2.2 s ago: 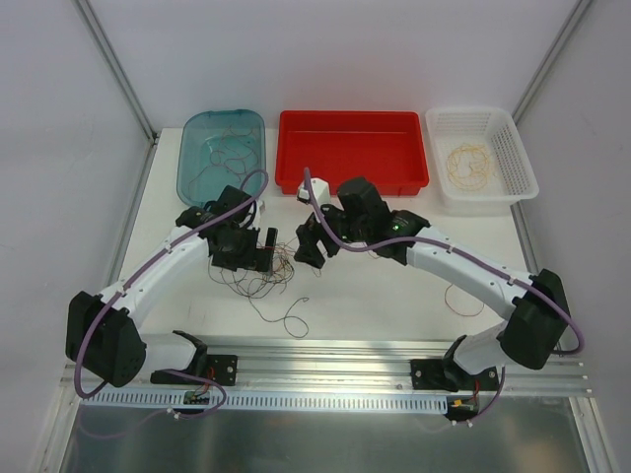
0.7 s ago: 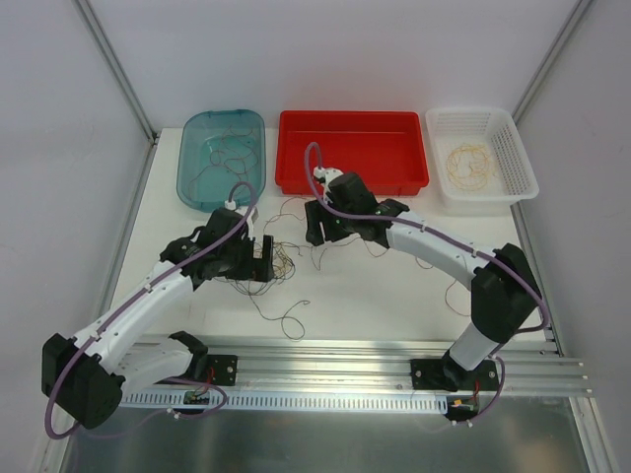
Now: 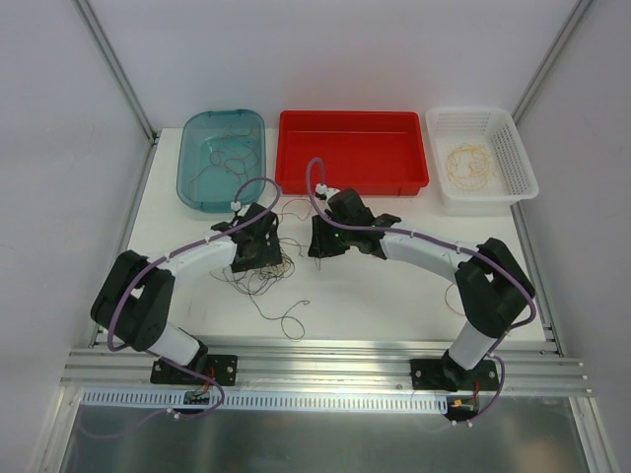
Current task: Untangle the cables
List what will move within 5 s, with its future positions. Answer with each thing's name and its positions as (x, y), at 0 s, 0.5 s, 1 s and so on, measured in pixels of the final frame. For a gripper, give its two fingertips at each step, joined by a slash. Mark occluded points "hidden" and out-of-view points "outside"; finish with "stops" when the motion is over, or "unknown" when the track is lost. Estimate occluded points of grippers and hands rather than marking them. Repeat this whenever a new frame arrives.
thin red cable: (360, 242) (379, 246) (419, 227) (442, 226) (428, 260) (410, 290) (415, 285) (404, 280) (363, 278) (339, 276) (328, 271)
thin yellow cable: (275, 266) (256, 266) (243, 268) (241, 271) (251, 273) stops
short black cable: (274, 298) (256, 296) (244, 297) (240, 299) (246, 301) (252, 305) stops
long black cable: (254, 270) (243, 271) (228, 274) (227, 275) (238, 274) (243, 275) (243, 275) (242, 274) stops
robot's left gripper: (248, 267)/(275, 262) (242, 266)/(244, 265) (222, 272)/(223, 271) (219, 272)/(221, 271) (238, 269)/(254, 261) (251, 267)/(278, 260) (257, 270)/(283, 264) (263, 274)/(288, 270) (293, 265)/(320, 265) (319, 252)/(346, 250) (332, 247)/(346, 243)
robot's right gripper: (310, 253)/(315, 252) (383, 220)/(383, 220) (466, 180)/(466, 180) (482, 140)/(482, 140) (413, 229)/(413, 229) (407, 289)/(434, 297) (406, 285)/(433, 294) (409, 283)/(409, 283) (362, 263)/(362, 263) (337, 267)/(337, 267) (327, 268)/(327, 268)

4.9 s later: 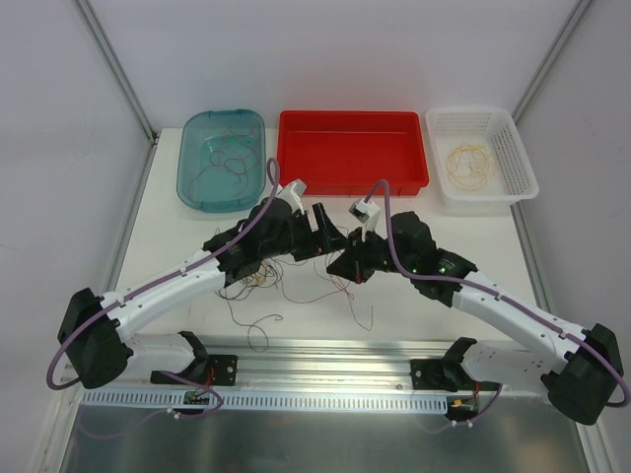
thin red cable: (330, 276) (314, 239) (291, 191) (244, 119) (231, 158) (224, 160) stops
thin yellow cable: (255, 271) (254, 269) (252, 268) (252, 268) (252, 268) (256, 270) (269, 276) (328, 287) (329, 284) (340, 270) (374, 238)
short black cable: (252, 305) (252, 305) (252, 305) (252, 305) (252, 305) (254, 306) (260, 309) (296, 314) (296, 314) (295, 311) (294, 304)
long black cable: (240, 270) (240, 270) (240, 270) (240, 270) (240, 270) (243, 272) (257, 278) (320, 284) (320, 284) (317, 277) (308, 267)
robot's left gripper: (328, 248)/(350, 242) (339, 238)/(340, 238) (303, 149)/(304, 148) (235, 71)/(236, 71) (207, 136)/(239, 129) (217, 199)/(252, 191) (256, 280)/(284, 279) (301, 276)/(332, 283) (296, 283)/(328, 287) (298, 285)/(325, 287) (275, 279)/(301, 277)
robot's right gripper: (327, 269)/(327, 269) (323, 268)/(332, 260) (354, 264)/(380, 242) (374, 267)/(404, 247) (373, 273)/(402, 254) (355, 284)/(382, 266) (347, 293)/(372, 279) (361, 278)/(389, 271) (347, 275)/(363, 274) (352, 270)/(352, 270) (413, 210)/(413, 210)

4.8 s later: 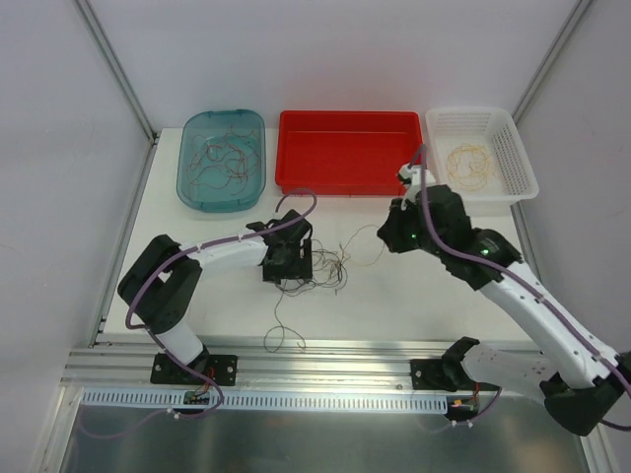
thin yellow cable: (353, 250) (414, 219) (451, 221) (431, 229) (452, 209) (473, 188) (372, 260) (362, 284) stops
short black cable: (295, 307) (292, 296) (287, 271) (275, 271) (261, 271) (247, 271) (273, 277) stops
long black cable: (314, 268) (297, 265) (293, 259) (282, 262) (276, 262) (270, 262) stops
robot's left gripper: (281, 281)/(308, 280) (258, 277)/(284, 272) (234, 274)/(261, 266) (223, 271)/(226, 270) (170, 266)/(171, 265) (165, 278)/(165, 277) (206, 269)/(226, 255) (241, 268)/(271, 264) (280, 240)/(311, 240) (295, 247)/(321, 248) (306, 253)/(307, 253)
robot's right gripper: (380, 232)/(380, 232) (485, 185)/(485, 185) (568, 177)/(568, 177) (509, 203)/(509, 203) (521, 226)/(521, 226) (608, 147)/(608, 147) (420, 251)/(423, 252) (395, 264)/(413, 263) (350, 232)/(360, 233) (335, 239)/(342, 240) (337, 241)/(337, 241)

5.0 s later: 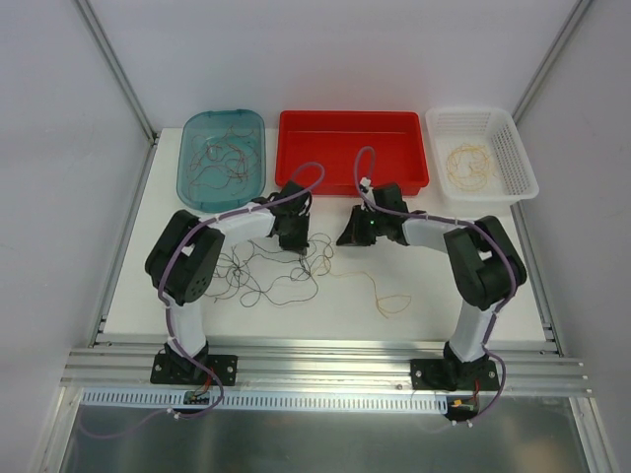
thin yellow cable: (360, 281) (350, 237) (364, 235) (393, 212) (433, 173) (470, 143) (561, 156) (478, 190) (487, 155) (487, 145) (471, 168)
short black cable: (273, 277) (256, 280) (236, 287) (223, 290) (216, 290) (206, 291) (185, 293) (204, 296) (267, 286) stops
long black cable: (266, 263) (270, 258) (247, 264) (232, 266) (224, 264) (210, 266) (183, 274) (206, 273) (256, 272) (254, 270) (255, 266)
robot's left gripper: (305, 253)/(306, 253) (286, 256)/(287, 256) (247, 260)/(248, 259) (230, 267)/(231, 266) (228, 268)/(229, 268) (216, 266)/(217, 265) (178, 269)/(179, 268) (224, 258)/(225, 257) (305, 244)/(312, 243) (294, 249)/(326, 252) (263, 243)/(296, 245)
robot's right gripper: (338, 242)/(338, 242) (403, 204)/(403, 204) (453, 202)/(453, 202) (509, 176)/(509, 176) (553, 132)/(553, 132) (614, 104)/(614, 104) (617, 117)/(617, 117) (557, 128)/(557, 128) (569, 74)/(569, 74) (542, 72)/(543, 73) (468, 140)/(491, 152)

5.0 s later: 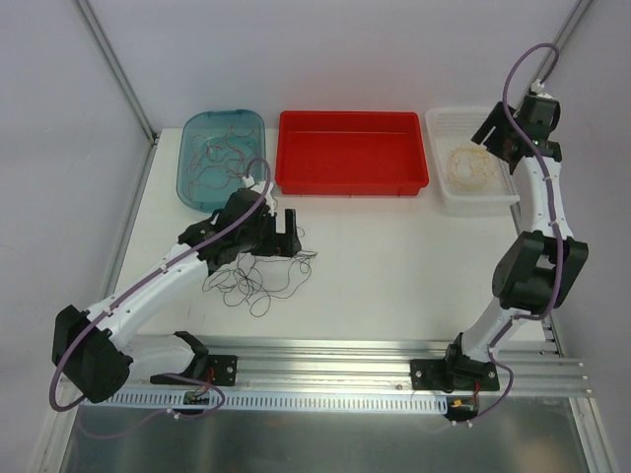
short black cable: (268, 286) (268, 286) (279, 282) (291, 279) (377, 259) (278, 271) (264, 275) (261, 277) (278, 270) (371, 272) (365, 274)
long black cable: (254, 266) (258, 261) (268, 256) (277, 251) (338, 237) (252, 254) (244, 256) (243, 257) (248, 258) (278, 254) (273, 258)
robot's left gripper: (266, 244)/(300, 246) (224, 269)/(258, 260) (229, 259)/(255, 249) (233, 223)/(234, 223) (200, 185)/(202, 185) (209, 180)/(211, 180) (212, 189)/(213, 189) (215, 201)/(217, 200) (209, 199)/(211, 199) (190, 201)/(192, 200) (155, 213)/(157, 213)
robot's right gripper: (475, 136)/(497, 149) (336, 222)/(358, 222) (288, 258)/(312, 258) (345, 264)/(345, 264) (443, 233)/(443, 233) (406, 238)/(428, 244) (288, 262)/(308, 257) (252, 274)/(271, 269) (296, 265)/(296, 265) (409, 261)/(409, 261) (469, 259)/(469, 260)

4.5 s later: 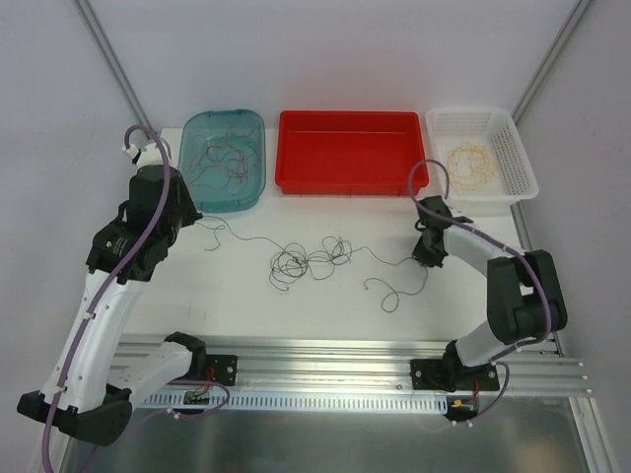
short black cable: (380, 273) (364, 274) (349, 275) (334, 276) (394, 199) (432, 163) (434, 153) (402, 159) (366, 161) (333, 163) (361, 163)
long black cable: (281, 253) (273, 258) (265, 264) (256, 269) (299, 242) (297, 245) (301, 248) (306, 250) stops
robot's left gripper: (187, 201)/(188, 201) (161, 216)/(163, 216) (187, 234)/(190, 233) (189, 235)/(191, 235) (175, 252)/(176, 251) (174, 262)/(175, 262) (229, 265)/(230, 265) (263, 285)/(265, 285) (266, 286)/(268, 286) (266, 285)/(269, 285) (265, 279)/(267, 278)
robot's right gripper: (423, 263)/(423, 263) (461, 252)/(462, 253) (336, 257)/(352, 246) (314, 269)/(319, 265) (428, 179)/(428, 179) (517, 116)/(517, 116) (450, 117)/(450, 117) (411, 89)/(411, 89) (370, 108)/(373, 109) (358, 176)/(375, 175) (327, 247)/(341, 243)

